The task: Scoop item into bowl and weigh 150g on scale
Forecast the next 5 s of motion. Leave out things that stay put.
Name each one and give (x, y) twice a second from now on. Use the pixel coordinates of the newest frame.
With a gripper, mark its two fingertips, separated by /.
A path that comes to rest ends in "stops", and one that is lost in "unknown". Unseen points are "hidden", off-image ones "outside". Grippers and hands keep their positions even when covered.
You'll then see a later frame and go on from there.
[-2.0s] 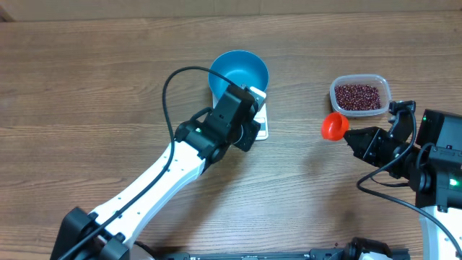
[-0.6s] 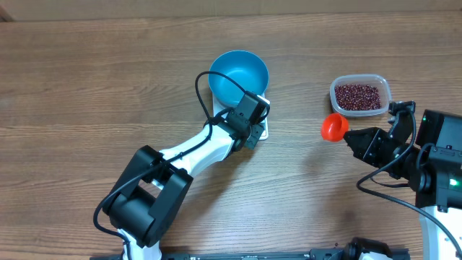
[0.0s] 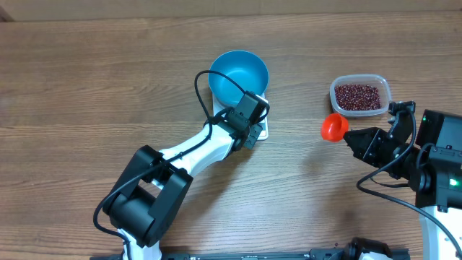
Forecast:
robot's left gripper: (245, 126)/(245, 126) (252, 124)/(252, 124) (235, 105)/(236, 105) (213, 105)/(217, 108) (196, 100)/(225, 125) (195, 104)/(224, 128) (189, 107)/(218, 131) (182, 105)/(212, 129) (185, 108)/(213, 133) (195, 110)/(220, 137) (198, 106)/(222, 133)

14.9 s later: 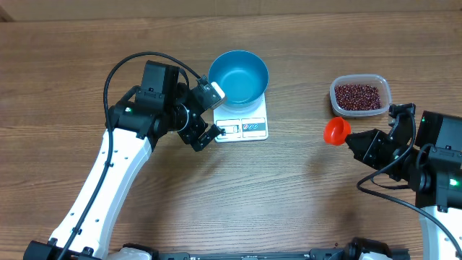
red measuring scoop: (339, 131) (348, 118) (358, 105) (373, 85) (385, 78) (380, 89) (367, 93) (362, 95) (364, 96) (365, 96) (362, 91)
robot's right gripper: (348, 141)/(348, 141) (348, 141)/(348, 141) (357, 130)/(357, 130) (393, 73)/(393, 73) (388, 79)/(388, 79) (385, 89)/(385, 89) (365, 97)/(365, 97) (359, 103)/(359, 103) (368, 105)/(368, 105) (372, 105)/(372, 105) (371, 102)/(371, 102)

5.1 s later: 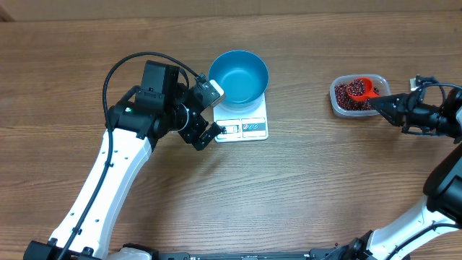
red measuring scoop: (362, 90) (327, 85) (292, 74) (265, 63) (248, 69) (243, 64) hidden hidden (349, 69) (352, 75) (355, 85)
robot's right gripper: (369, 102)/(369, 102) (336, 97)/(336, 97) (304, 86)/(304, 86) (276, 74)/(276, 74) (257, 80)/(257, 80) (253, 81)/(253, 81) (255, 80)/(255, 80) (255, 83)/(255, 83) (334, 83)/(334, 83) (363, 89)/(363, 89) (365, 101)/(365, 101)

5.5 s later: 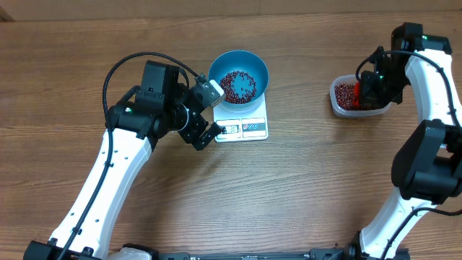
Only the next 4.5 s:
red measuring scoop: (359, 95) (358, 93) (354, 93) (354, 93) (365, 92) (370, 86) (338, 75) (300, 68) (265, 67) (251, 61)
robot's right gripper: (361, 104)/(361, 104) (361, 102)/(361, 102) (351, 110)/(351, 110) (349, 108)/(350, 108) (367, 106)/(367, 106) (374, 102)/(374, 102) (348, 91)/(348, 91) (306, 88)/(306, 88) (271, 84)/(271, 84) (257, 81)/(257, 81)

